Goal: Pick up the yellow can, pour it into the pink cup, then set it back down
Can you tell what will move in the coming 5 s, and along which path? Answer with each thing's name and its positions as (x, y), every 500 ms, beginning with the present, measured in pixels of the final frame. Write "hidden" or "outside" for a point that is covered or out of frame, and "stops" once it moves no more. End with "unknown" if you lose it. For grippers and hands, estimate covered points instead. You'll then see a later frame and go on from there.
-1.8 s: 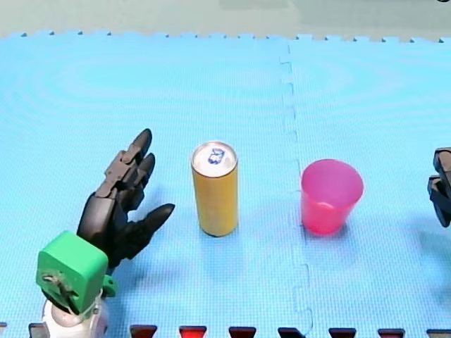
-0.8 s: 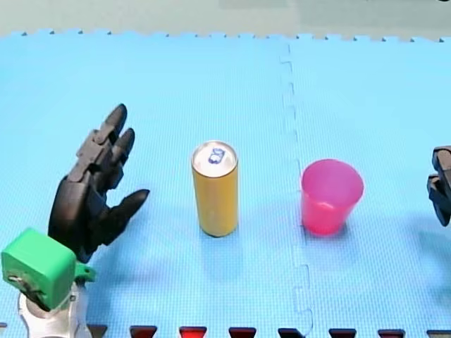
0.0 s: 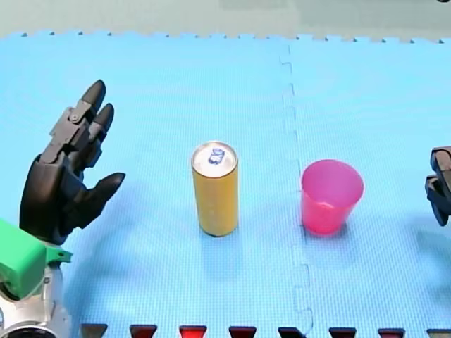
robot's left hand: (114, 135) (125, 129) (142, 141) (163, 159) (179, 173) (198, 188) (204, 192) (207, 195) (210, 193) (221, 186) (231, 183)
robot's right hand: (436, 203) (435, 203) (437, 202) (437, 204) (438, 205) (439, 206) (439, 208) (441, 209) stops

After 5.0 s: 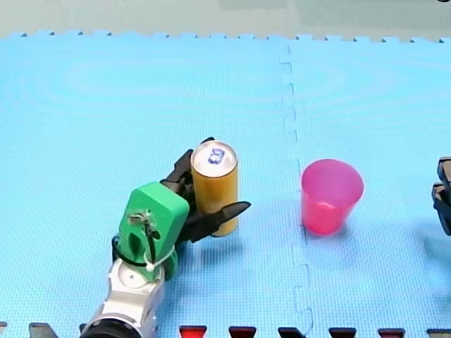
yellow can: (216, 189) (214, 182) (212, 176) (212, 156) (223, 130) (241, 108) (270, 104) (290, 116) (291, 116) (288, 113) (285, 112)
robot's left hand: (231, 183) (238, 180) (230, 179) (228, 155) (233, 126) (243, 110) (267, 102) (288, 117) (285, 119) (276, 115) (274, 114)
robot's right hand: (442, 212) (440, 214) (437, 211) (437, 211) (432, 211) (426, 212) (420, 212) stops

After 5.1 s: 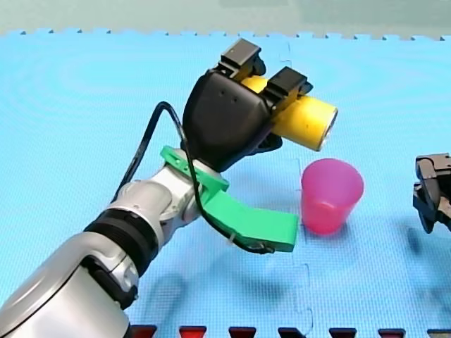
yellow can: (285, 111) (285, 111) (285, 111) (279, 107) (271, 96) (259, 92) (245, 96) (212, 128) (198, 150) (204, 168) (211, 184)
robot's left hand: (274, 114) (273, 114) (273, 113) (271, 113) (264, 103) (263, 96) (258, 106) (226, 124) (210, 153) (219, 166) (228, 184)
robot's right hand: (420, 210) (420, 210) (420, 210) (420, 211) (420, 211) (419, 212) (418, 213) (421, 209) (427, 209) (432, 211) (440, 212)

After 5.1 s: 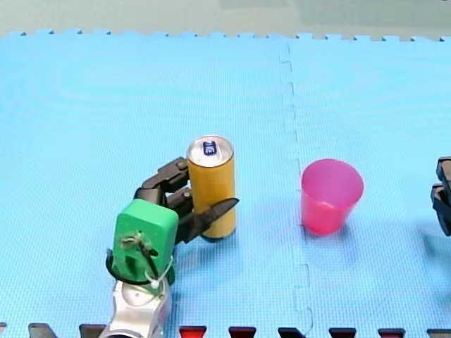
yellow can: (212, 187) (214, 191) (219, 194) (217, 193) (209, 192) (208, 191) (204, 188) stops
robot's left hand: (229, 186) (228, 194) (231, 197) (211, 193) (201, 194) (197, 190) (182, 181) (173, 194) (174, 202) (172, 200) (169, 195)

